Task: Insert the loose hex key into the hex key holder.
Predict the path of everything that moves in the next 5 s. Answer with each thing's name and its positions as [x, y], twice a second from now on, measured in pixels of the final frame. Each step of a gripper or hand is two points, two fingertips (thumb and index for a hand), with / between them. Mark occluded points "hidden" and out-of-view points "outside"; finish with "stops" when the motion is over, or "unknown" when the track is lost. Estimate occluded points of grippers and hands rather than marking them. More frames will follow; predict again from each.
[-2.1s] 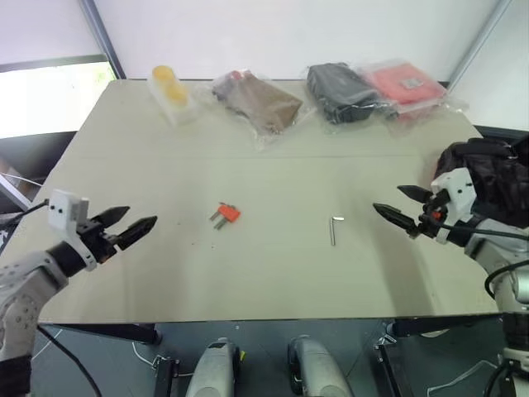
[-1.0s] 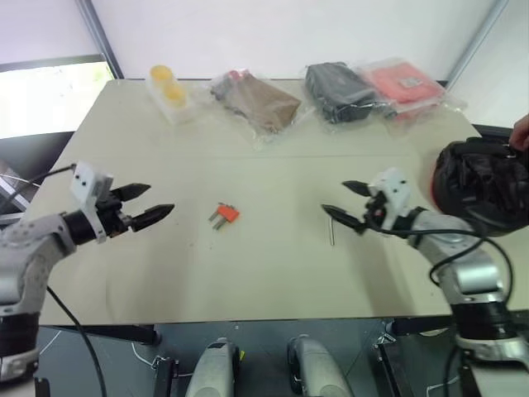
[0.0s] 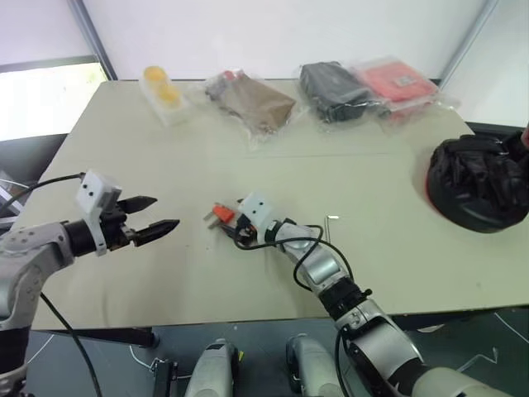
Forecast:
orange hex key holder with keys: [221, 214] [240, 202] [264, 186] [284, 173] [282, 166] [280, 160] [283, 159] [283, 160] [264, 163] [255, 154] [249, 153]
left gripper: [158, 199]/[180, 221] [190, 188]/[208, 208] [231, 175]/[243, 191] [266, 162]/[273, 176] [274, 155]/[282, 170] [277, 153]/[285, 164] [280, 153]/[283, 159] [280, 155]/[283, 160] [260, 157]/[265, 165] [251, 150]/[256, 157] [245, 150]/[250, 155]
right gripper: [237, 201]/[220, 225] [251, 196]/[241, 205] [274, 185]/[266, 182] [292, 176]/[286, 162] [290, 170]/[285, 154] [289, 165]/[285, 148] [290, 169]/[287, 144] [291, 181]/[286, 139] [336, 189]/[314, 207] [327, 217]/[311, 228] [320, 217]/[311, 225]
human hand: [527, 148]/[522, 141] [523, 145]/[516, 138] [518, 143]/[509, 136] [515, 141]/[505, 136] [517, 143]/[507, 137] [512, 142]/[501, 136] [510, 143]/[498, 137] outside outside outside outside

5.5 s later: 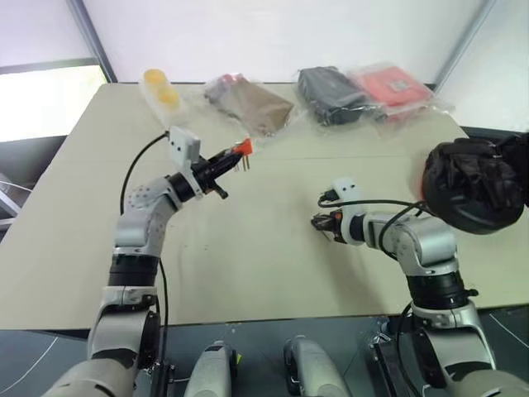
orange hex key holder with keys: [242, 151] [256, 148] [274, 144] [288, 141] [288, 141] [287, 141] [286, 140] [285, 134] [287, 127] [293, 116] [292, 116]
silver L-shaped hex key: [322, 228] [313, 188] [305, 140] [299, 102] [298, 103] [298, 103] [299, 108] [305, 111] [317, 91] [317, 81] [313, 83]
left gripper: [240, 150]/[244, 154] [253, 145]/[258, 150] [271, 140]/[275, 145] [285, 136]/[289, 141] [285, 136]/[289, 141] [284, 136]/[288, 142] [283, 135]/[287, 140] [283, 129]/[287, 134] [284, 122]/[289, 126] [291, 111]/[296, 116] [290, 111]/[295, 115]
right gripper: [313, 217]/[311, 222] [307, 175]/[304, 179] [304, 124]/[300, 128] [301, 84]/[297, 87] [300, 84]/[296, 88] [301, 85]/[297, 88] [301, 89]/[297, 93] [305, 92]/[301, 95] [321, 69]/[317, 72] [322, 57]/[317, 60] [317, 59]/[312, 62]

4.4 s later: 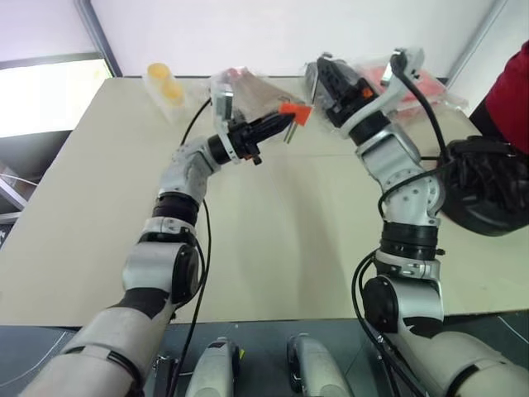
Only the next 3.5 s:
orange hex key holder with keys: [293, 116] [292, 116] [292, 117] [293, 117] [295, 117] [292, 112] [295, 110] [283, 130]
silver L-shaped hex key: [317, 81] [314, 82] [312, 84] [316, 84] [314, 85] [312, 84] [311, 96] [292, 132]
left gripper: [291, 112]/[296, 116] [290, 111]/[295, 115] [290, 112]/[295, 116] [291, 112]/[296, 116] [293, 111]/[298, 115] [289, 106]/[294, 110] [293, 104]/[298, 108] [279, 125]/[284, 129]
right gripper: [322, 57]/[317, 60] [319, 58]/[314, 62] [316, 60]/[311, 63] [321, 60]/[316, 63] [319, 60]/[314, 64] [319, 60]/[314, 64] [320, 56]/[308, 51] [324, 121]/[304, 139]

